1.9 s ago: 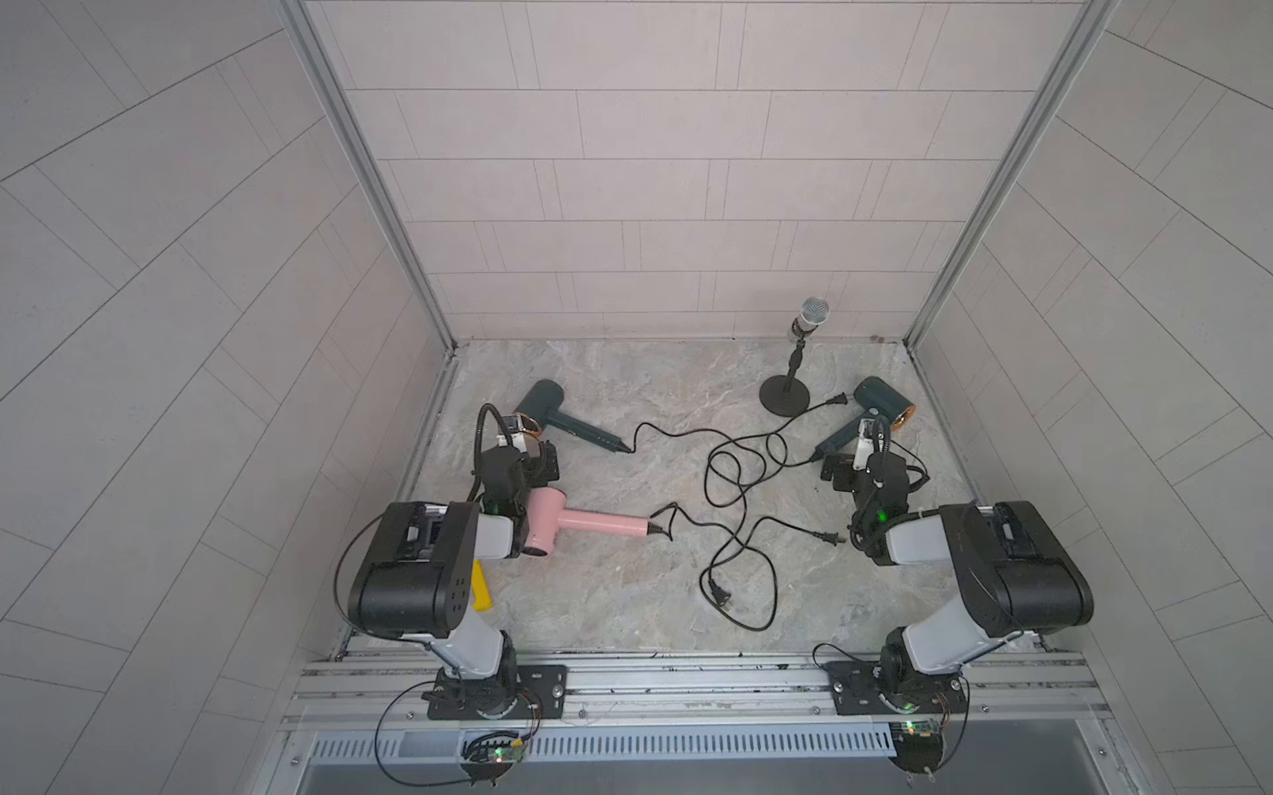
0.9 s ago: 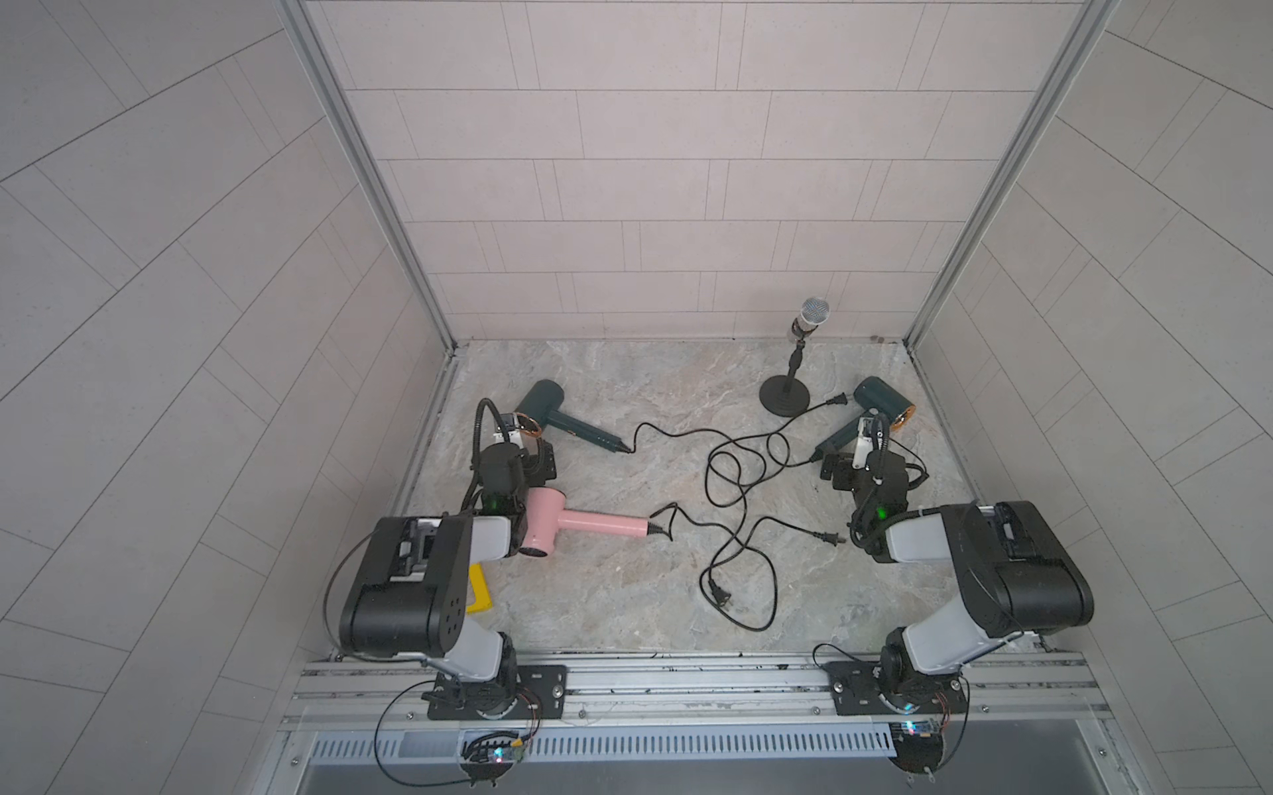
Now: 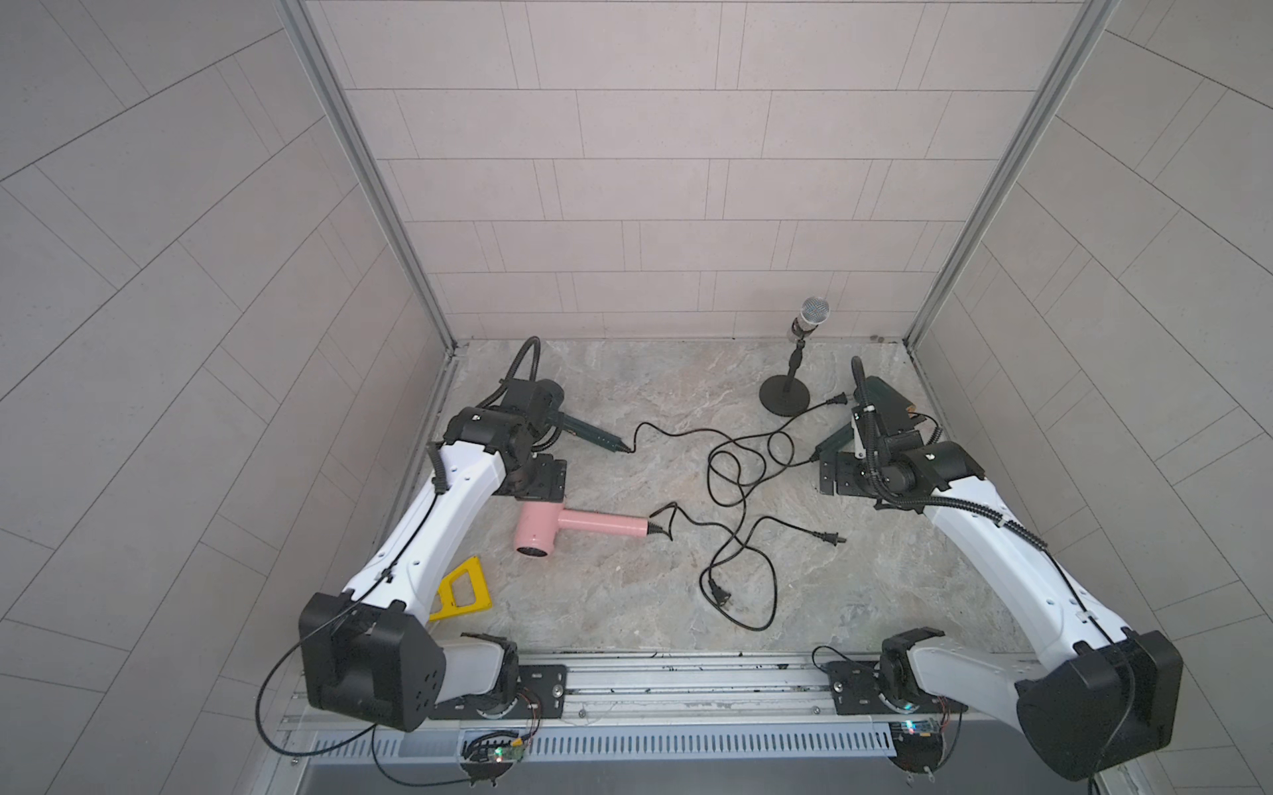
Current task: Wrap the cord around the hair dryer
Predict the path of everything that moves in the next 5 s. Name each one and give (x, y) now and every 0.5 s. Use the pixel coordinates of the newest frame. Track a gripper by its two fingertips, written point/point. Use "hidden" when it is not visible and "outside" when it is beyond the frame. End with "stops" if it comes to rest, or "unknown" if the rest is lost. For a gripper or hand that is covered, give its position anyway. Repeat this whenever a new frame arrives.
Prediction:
pink hair dryer: (571, 521) (571, 521) (579, 523) (601, 516) (622, 510) (622, 495) (597, 435) (605, 427) (607, 419) (590, 397) (585, 385)
black power cord: (742, 556) (742, 556) (744, 556) (749, 558) (755, 560) (752, 553) (732, 517) (729, 509) (722, 501) (701, 470) (691, 455)
left gripper: (509, 497)/(561, 499) (503, 521)/(573, 523) (515, 525)/(581, 525) (538, 520)/(600, 523) (560, 516)/(619, 521) (563, 503)/(613, 511) (543, 447)/(585, 451) (554, 446)/(591, 443) (563, 443)/(591, 433) (550, 422)/(578, 412) (550, 411)/(578, 401)
right gripper: (821, 491)/(841, 493) (825, 505)/(845, 507) (827, 507)/(847, 509) (824, 515)/(843, 519) (820, 523)/(838, 529) (813, 527)/(827, 536) (770, 519)/(788, 541) (745, 495)/(764, 517) (716, 473)/(732, 493) (702, 483)/(719, 503) (700, 481)/(718, 502)

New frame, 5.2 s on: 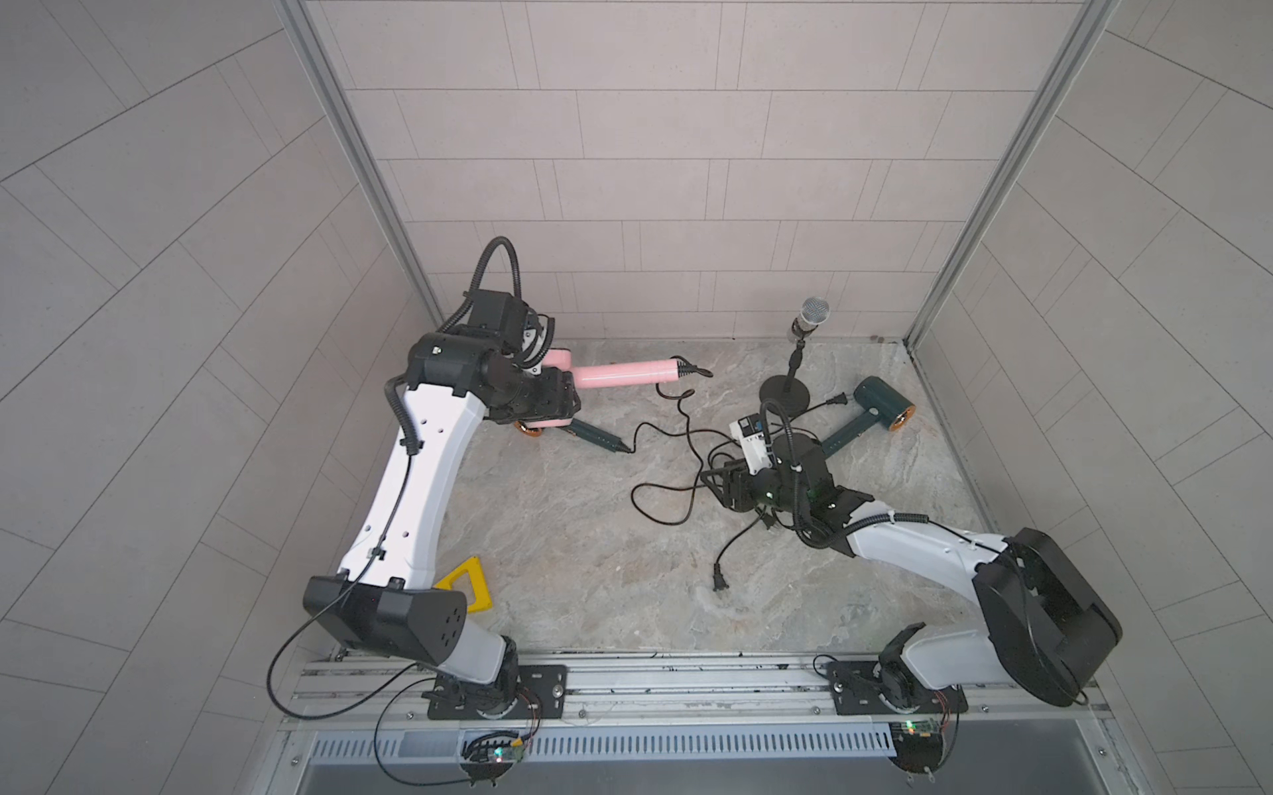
pink hair dryer: (587, 384) (588, 379) (581, 368) (565, 363) (572, 363) (599, 384) (621, 408) (607, 383) (577, 376) (588, 389) (599, 401)
black power cord: (690, 453) (690, 450) (689, 452) (694, 472) (693, 470) (703, 448) (718, 428) (719, 421) (699, 421) (704, 438) (708, 455)
left gripper: (553, 409)/(581, 399) (559, 408)/(585, 397) (557, 402)/(581, 390) (540, 405)/(562, 392) (539, 401)/(564, 393) (559, 415)/(588, 409) (585, 434)/(609, 427) (594, 418)/(612, 405) (566, 414)/(586, 399) (561, 424)/(585, 416) (557, 435)/(583, 433)
right gripper: (702, 477)/(720, 499) (693, 461)/(710, 484) (713, 490)/(725, 506) (742, 540)/(754, 551) (740, 540)/(754, 547) (740, 477)/(752, 483) (749, 422)/(759, 429) (752, 452)/(762, 462) (734, 472)/(746, 482) (725, 468)/(737, 475) (716, 463)/(728, 469)

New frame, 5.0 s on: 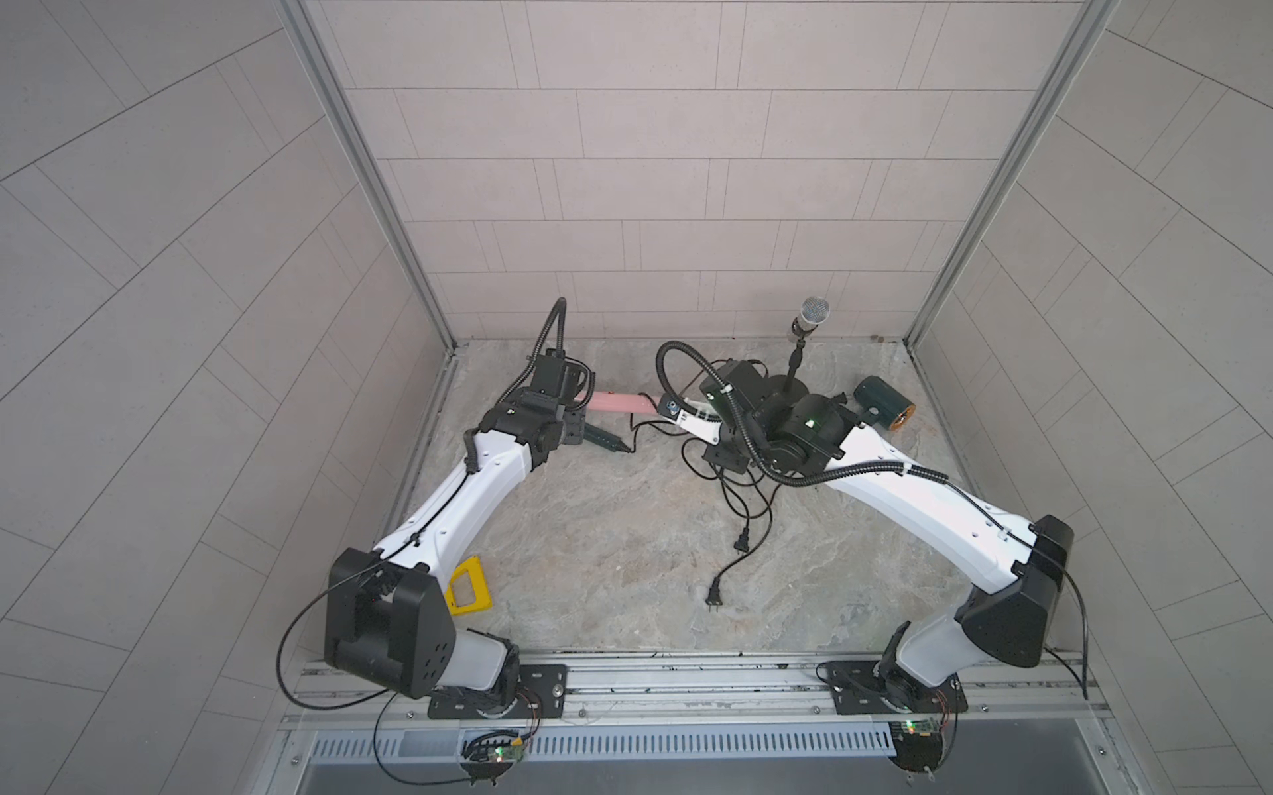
pink hair dryer: (599, 401) (625, 433) (617, 390) (594, 388) (590, 406) (608, 422) (626, 438) (644, 453) (635, 438) (636, 409) (633, 382)
black power cord: (708, 455) (716, 445) (708, 433) (690, 433) (688, 449) (696, 459) (703, 468) (714, 475) (707, 472) (707, 442) (709, 413)
left gripper: (557, 435)/(583, 433) (579, 461)/(605, 455) (599, 427)/(619, 413) (572, 427)/(592, 415) (549, 445)/(572, 440) (556, 454)/(581, 456) (574, 464)/(598, 466) (591, 477)/(617, 473) (587, 473)/(611, 464) (600, 452)/(623, 434) (613, 422)/(634, 404)
right gripper: (716, 463)/(728, 469) (732, 411)/(744, 417) (730, 423)/(742, 433) (713, 441)/(725, 452) (702, 446)/(714, 454) (699, 435)/(711, 443) (706, 435)/(718, 443) (716, 433)/(728, 441) (719, 426)/(731, 436) (726, 421)/(739, 434) (738, 427)/(752, 442)

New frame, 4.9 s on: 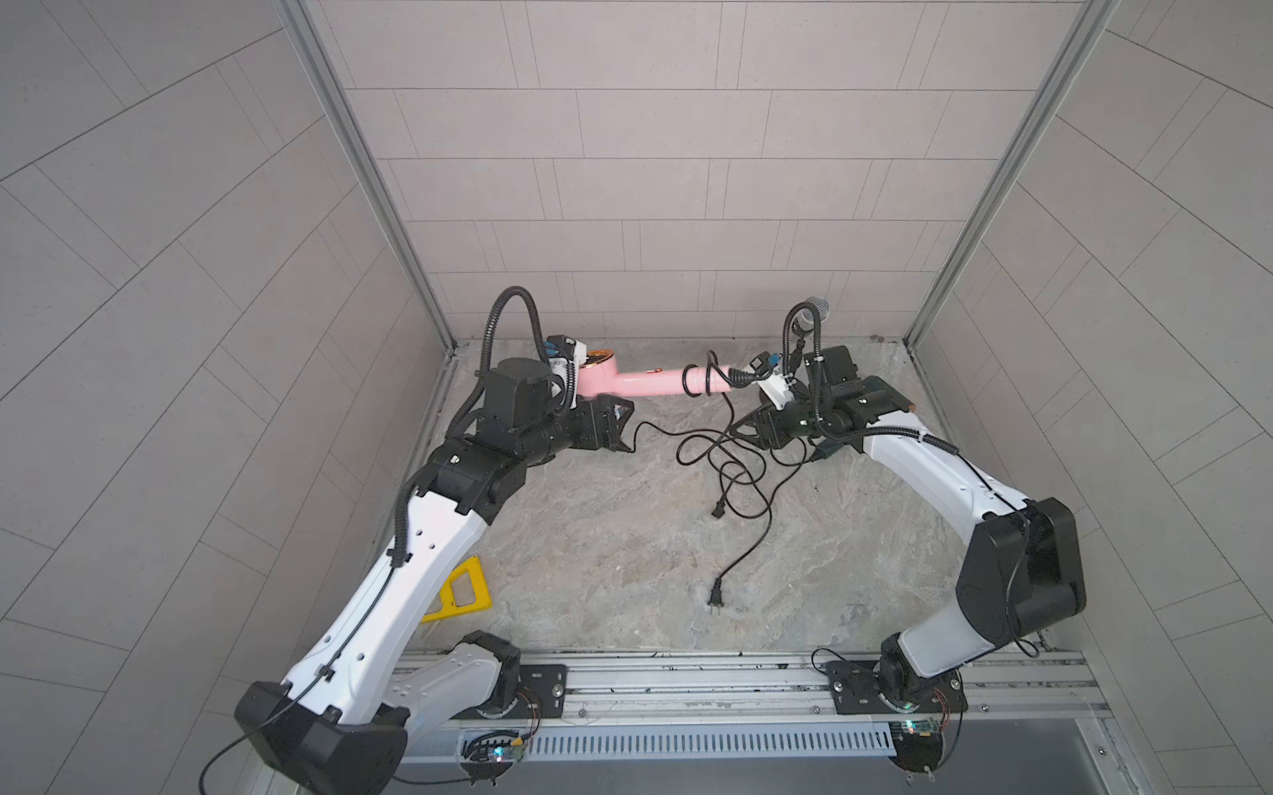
pink hair dryer: (634, 386) (629, 370) (627, 354) (636, 340) (640, 334) (640, 332) (631, 330) (601, 343) (617, 386) (664, 443) (654, 417)
black power cord: (710, 419) (706, 386) (702, 370) (710, 366) (702, 344) (712, 334) (708, 345) (664, 372) (666, 409) (716, 435) (728, 415)
left gripper: (613, 425)/(634, 407) (615, 407)/(634, 392) (617, 396)/(634, 380) (625, 386)/(644, 368) (633, 380)/(650, 362) (636, 376)/(654, 358) (625, 374)/(643, 356) (583, 394)/(607, 381) (579, 431)/(605, 427) (621, 473)/(646, 463) (639, 453)/(660, 437)
right gripper: (734, 425)/(748, 439) (756, 433)/(770, 451) (746, 441)/(760, 463) (740, 449)/(752, 473) (722, 439)/(736, 463) (702, 413)/(716, 439) (712, 425)/(722, 443) (724, 492)/(735, 503) (730, 481)/(742, 489) (766, 405)/(778, 411) (780, 429)/(790, 437)

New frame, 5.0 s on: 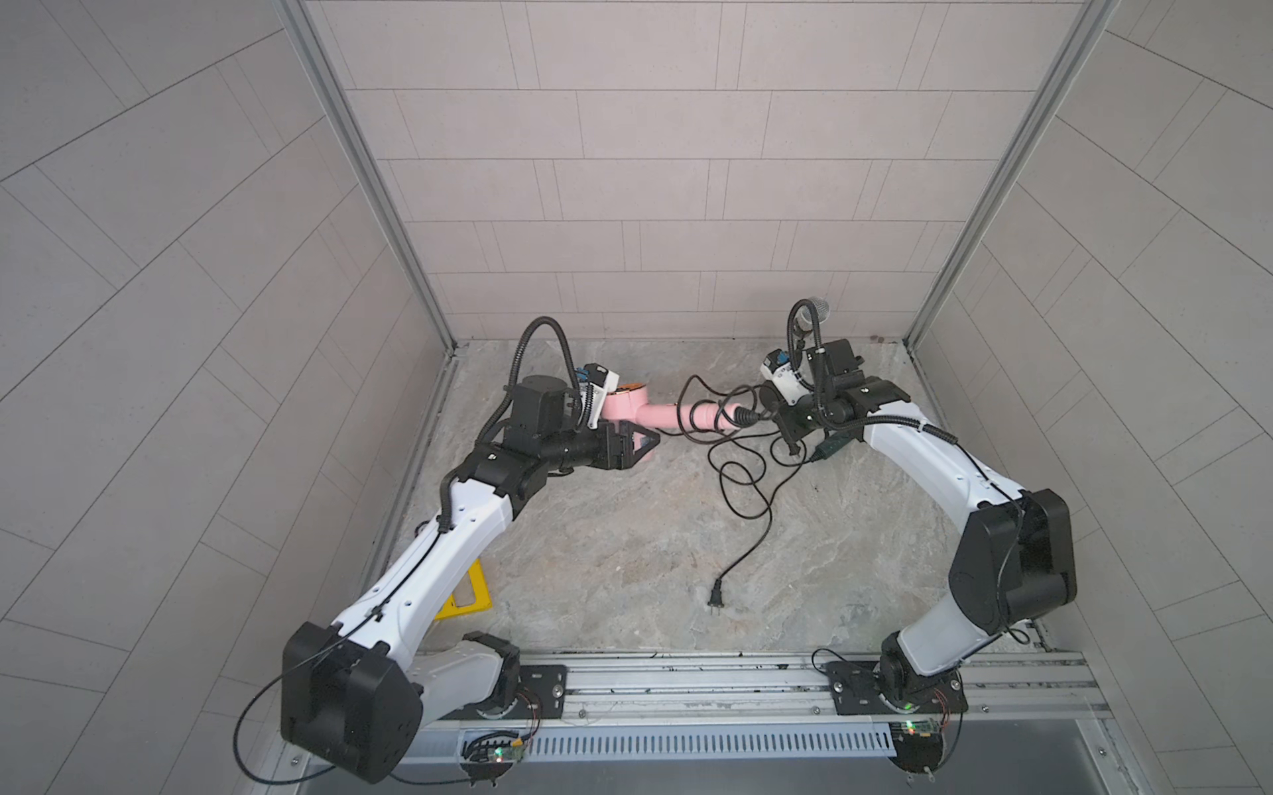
pink hair dryer: (654, 417) (613, 374) (581, 382) (588, 382) (619, 401) (668, 447) (664, 448) (657, 439) (637, 422) (623, 410) (608, 406)
black power cord: (728, 415) (708, 378) (682, 404) (673, 419) (690, 413) (724, 433) (734, 447) (730, 446) (712, 432) (690, 415) (672, 414)
left gripper: (639, 453)/(660, 437) (605, 411)/(625, 396) (562, 430)/(583, 419) (564, 435)/(589, 433) (595, 447)/(621, 451) (624, 473)/(647, 474) (631, 488)/(655, 468) (632, 479)/(654, 457) (617, 462)/(636, 445) (609, 452)/(630, 437) (591, 452)/(613, 441)
right gripper: (780, 429)/(790, 437) (780, 473)/(790, 479) (770, 503)/(780, 509) (750, 514)/(762, 520) (738, 457)/(750, 463) (771, 404)/(783, 410) (781, 425)/(793, 431) (777, 470)/(787, 476) (757, 506)/(767, 512) (731, 517)/(743, 522) (709, 520)/(719, 524)

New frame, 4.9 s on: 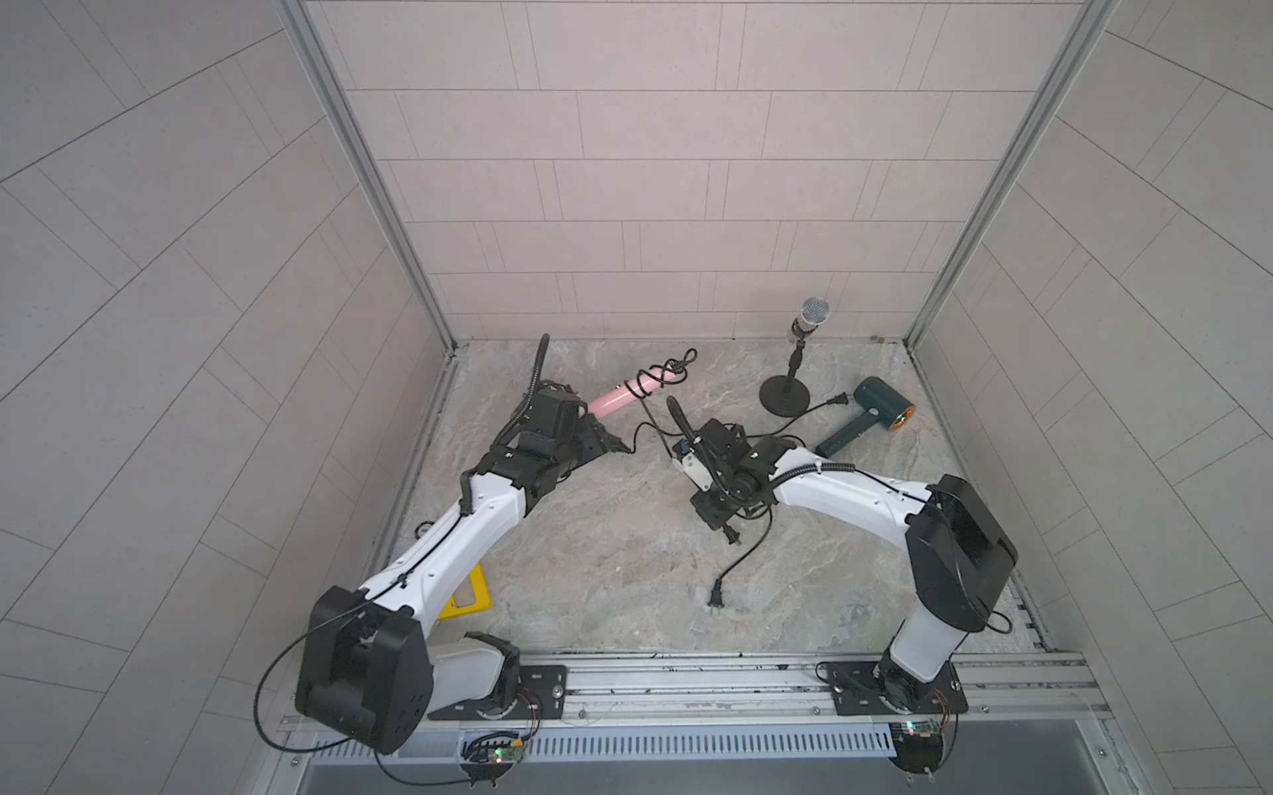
pink hair dryer: (609, 403) (604, 416) (627, 445) (664, 475) (673, 480) (672, 477) (666, 459) (664, 435) (649, 409) (645, 388) (653, 384)
black power cord: (674, 409) (665, 431) (678, 449) (710, 477) (725, 487) (730, 487) (725, 469) (719, 440) (703, 393) (698, 365) (713, 379)
left gripper: (595, 449)/(617, 437) (574, 463)/(599, 458) (589, 485)/(613, 487) (615, 495)/(639, 499) (625, 506)/(648, 498) (628, 508)/(653, 491) (634, 494)/(658, 477) (647, 471)/(667, 457) (632, 450)/(652, 435) (622, 432)/(643, 415) (616, 428)/(639, 409)
right gripper: (710, 521)/(720, 525) (704, 519)/(715, 523) (708, 467)/(720, 471) (716, 431)/(728, 435) (724, 446)/(734, 451) (730, 461)/(740, 467) (736, 467)/(746, 474) (718, 464)/(728, 473) (693, 462)/(706, 474) (691, 457)/(705, 474) (702, 452)/(718, 472)

